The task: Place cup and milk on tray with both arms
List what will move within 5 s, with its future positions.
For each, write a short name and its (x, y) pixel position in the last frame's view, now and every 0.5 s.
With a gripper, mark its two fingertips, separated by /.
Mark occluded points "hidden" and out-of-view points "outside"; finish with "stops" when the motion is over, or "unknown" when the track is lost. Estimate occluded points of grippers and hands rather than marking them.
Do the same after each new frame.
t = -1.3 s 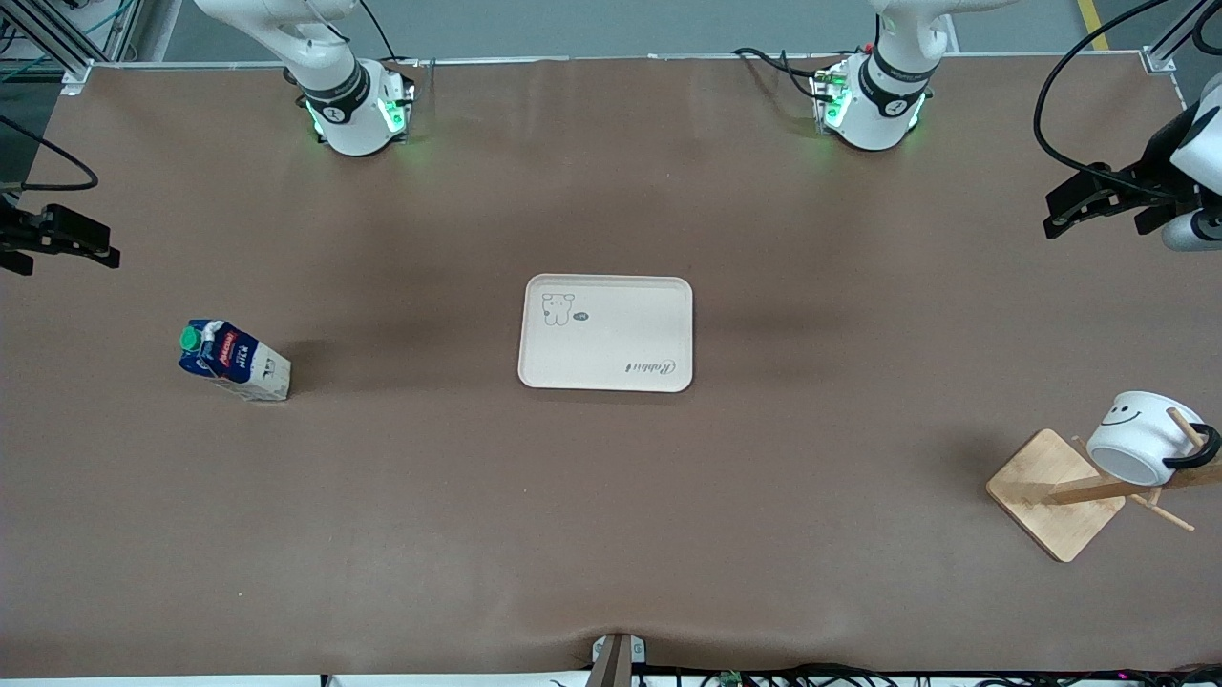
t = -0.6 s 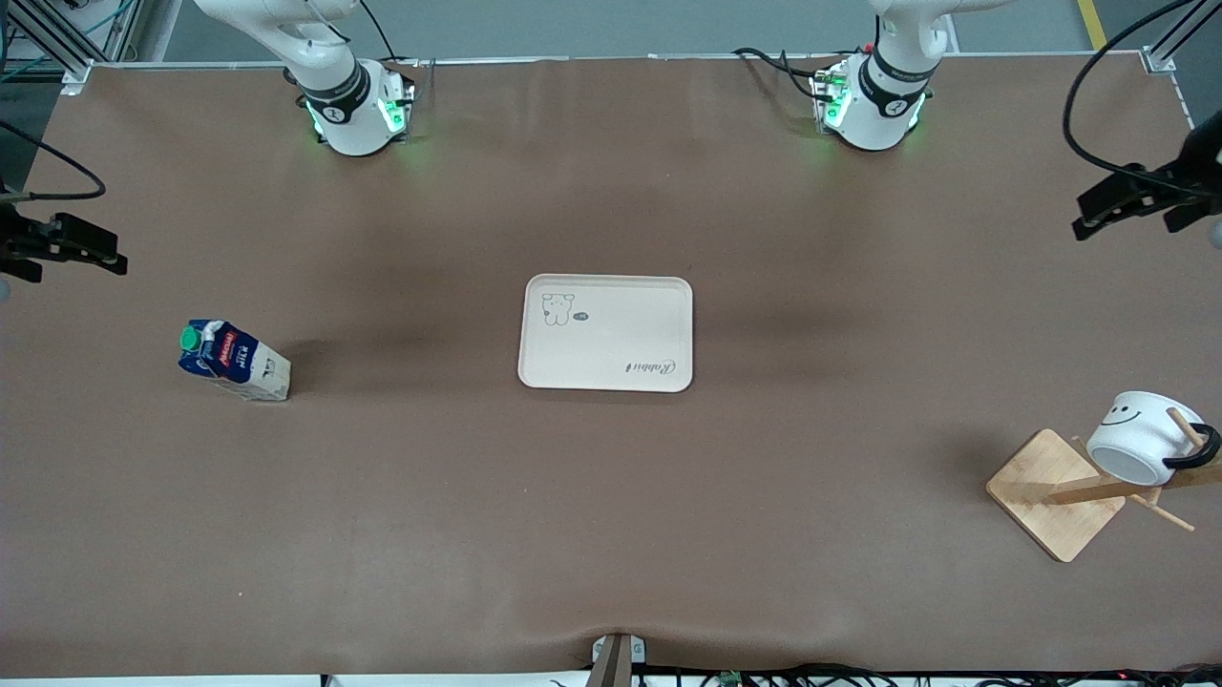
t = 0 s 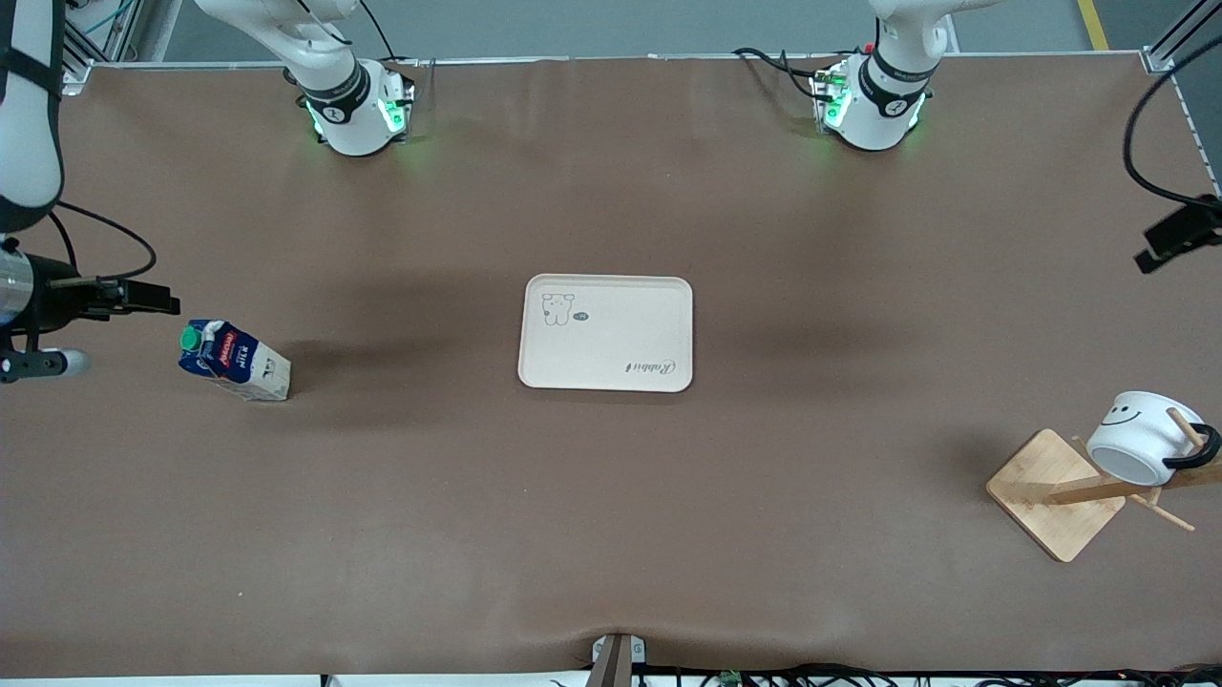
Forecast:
blue and white milk carton: (237, 361) (237, 361) (237, 361) (237, 361) (238, 361) (239, 362) (242, 359) (251, 332) (261, 305) (288, 286) (323, 270)
white cup with black handle: (1148, 437) (1148, 437) (1148, 437) (1148, 437) (1150, 437) (1153, 437) (1152, 434) (1131, 412) (1110, 390) (1055, 373) (987, 357)
robot's left gripper: (1140, 268)/(1220, 254) (1168, 337)/outside (1160, 362)/(1214, 354) (1148, 392)/(1196, 388) (1128, 418)/(1170, 414) (1126, 432)/(1144, 431) (1126, 437)/(1128, 437) (1109, 419)/(1111, 419) (1073, 382)/(1075, 382) (1033, 368)/(1036, 367) (958, 354)/(961, 353)
robot's right gripper: (109, 312)/(175, 307) (116, 310)/(177, 308) (133, 313)/(191, 311) (154, 338)/(210, 341) (163, 337)/(217, 341) (175, 343)/(228, 347) (204, 355)/(235, 357) (235, 339)/(261, 340) (224, 298)/(249, 299) (246, 275)/(277, 272) (284, 268)/(318, 262)

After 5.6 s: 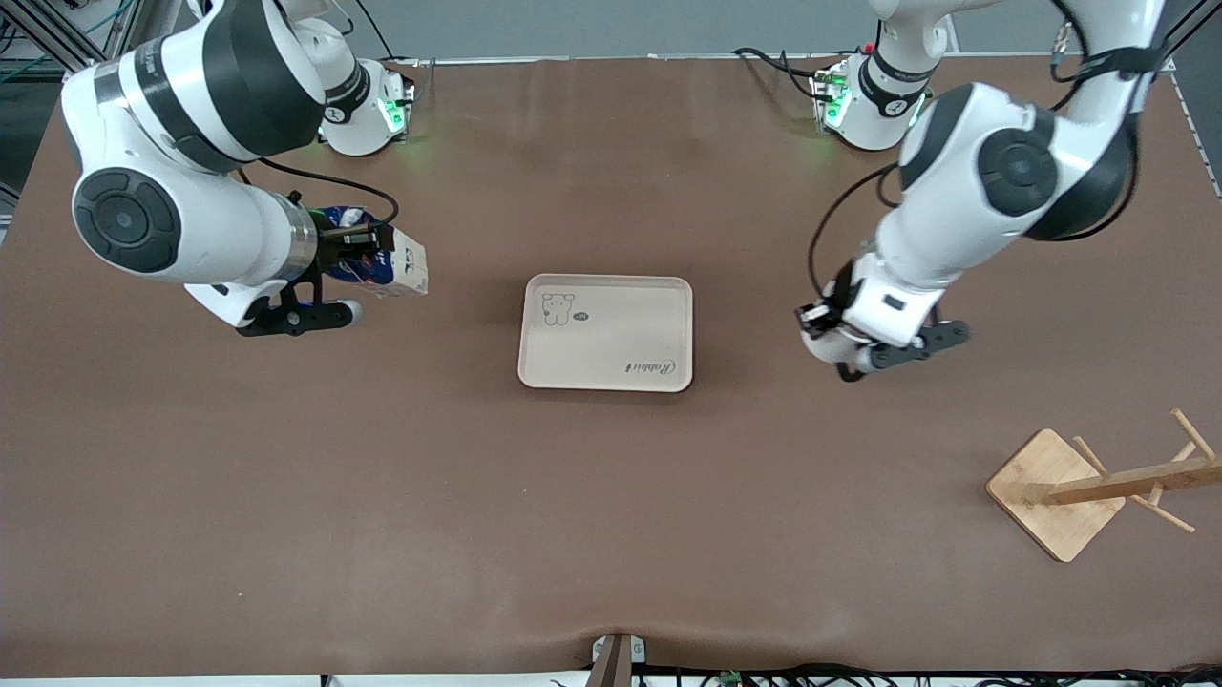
blue and white milk carton: (372, 256) (377, 271) (385, 278) (397, 275) (422, 276) (470, 280) (528, 293) (562, 303) (568, 307) stops
white cup with black handle: (836, 338) hidden hidden hidden hidden hidden hidden (659, 321) stops
robot's left gripper: (810, 334)/(813, 333) (720, 324)/(722, 323) (668, 339)/(670, 337) (641, 331)/(643, 330) (633, 338)/(643, 329) (634, 369)/(667, 334) (702, 381)/(741, 339) (790, 388)/(832, 343) (903, 377)/(956, 338) (1001, 333)/(1070, 302) (1053, 300)/(1131, 274)
robot's right gripper: (340, 250)/(376, 246) (341, 267)/(377, 263) (348, 272)/(384, 268) (358, 271)/(394, 267) (386, 270)/(422, 267) (434, 267)/(469, 266) (506, 262)/(540, 259) (540, 292)/(571, 290) (549, 303)/(578, 301) (548, 302)/(587, 298) (530, 283)/(585, 278)

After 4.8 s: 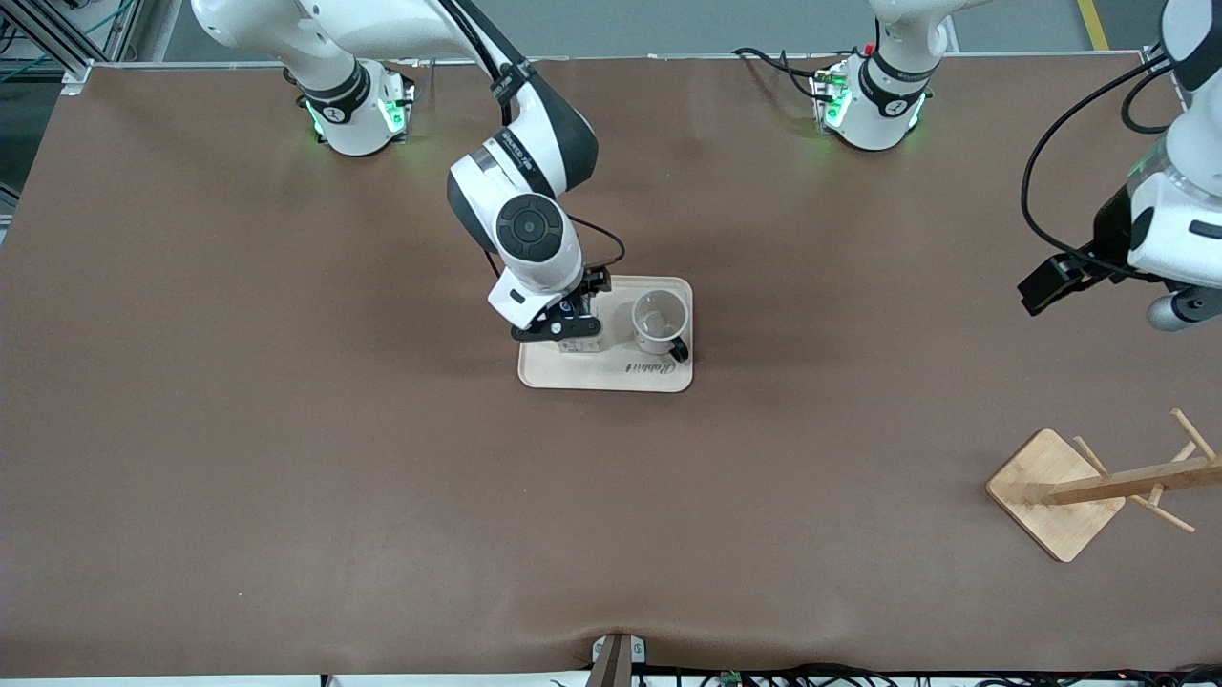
robot's left gripper: (1028, 310)/(1101, 280) (1072, 291)/(1156, 271) (1079, 273)/(1167, 263) (1051, 227)/(1137, 219) (1067, 221)/(1151, 211) (1075, 215)/(1160, 205) (1068, 216)/(1152, 206) (1062, 215)/(1147, 206) (1062, 216)/(1147, 207) (1060, 215)/(1145, 207) (1054, 213)/(1137, 205)
robot's right gripper: (537, 296)/(591, 291) (530, 280)/(588, 274) (450, 315)/(515, 318) (274, 321)/(340, 340) (172, 274)/(238, 298) (121, 266)/(191, 261) (98, 243)/(172, 239) (87, 226)/(163, 221) (81, 228)/(158, 224) stops

